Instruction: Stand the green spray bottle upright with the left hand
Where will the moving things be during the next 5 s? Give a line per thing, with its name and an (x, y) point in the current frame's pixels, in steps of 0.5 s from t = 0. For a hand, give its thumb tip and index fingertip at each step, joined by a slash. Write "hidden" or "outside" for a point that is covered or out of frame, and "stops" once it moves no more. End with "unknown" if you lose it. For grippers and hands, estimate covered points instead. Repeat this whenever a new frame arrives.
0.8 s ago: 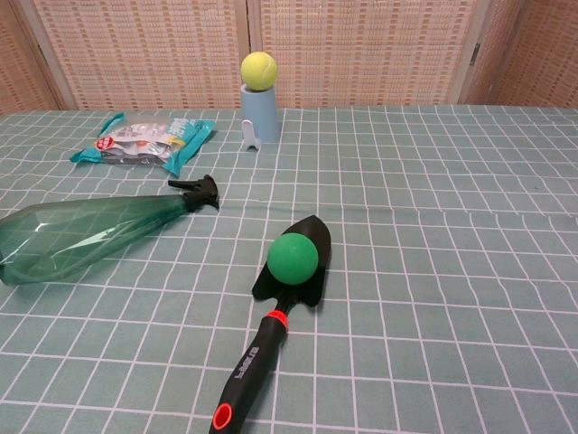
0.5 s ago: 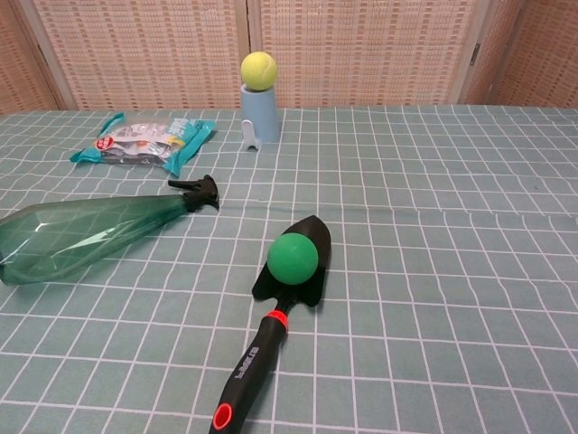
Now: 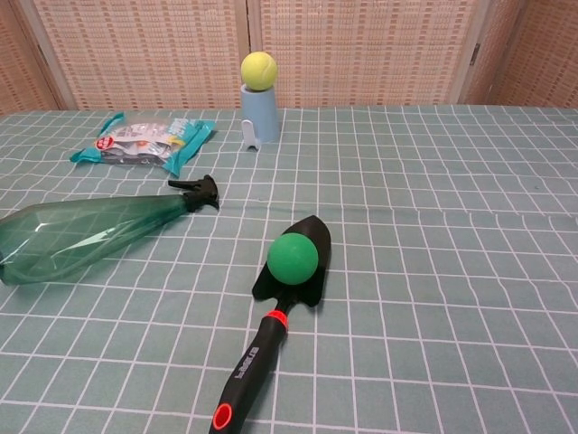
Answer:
left robot hand: outside (12, 24)/(0, 0) (105, 107)/(108, 55) (168, 187)/(173, 123) (167, 200)/(157, 142) (161, 214)/(144, 166) (158, 223)/(133, 182) (159, 221)/(122, 191) (163, 227)/(124, 196) (163, 231)/(126, 201) (153, 232)/(116, 208)

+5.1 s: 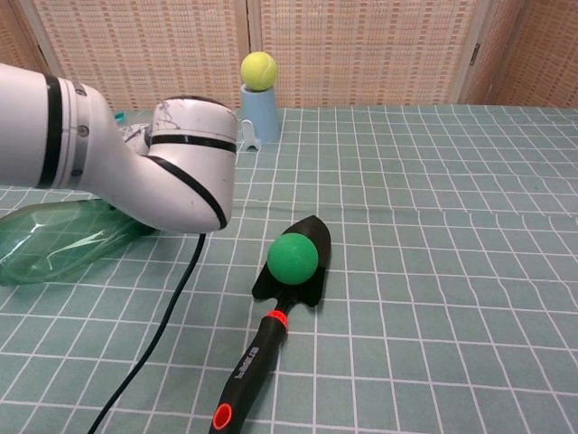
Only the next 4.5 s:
green spray bottle: (89, 232) (79, 220) (63, 155) (57, 118) (69, 76) (69, 93) (74, 125) (81, 135) (76, 135) (74, 135)
left robot hand: (151, 232)/(113, 209) (141, 222)/(100, 199) (121, 149)/(78, 127) (103, 92)/(69, 85) (74, 19)/(50, 39) (67, 50)/(46, 41) (77, 101)/(55, 84) (88, 118)/(69, 97) (91, 130)/(48, 89) (45, 127)/(8, 90)

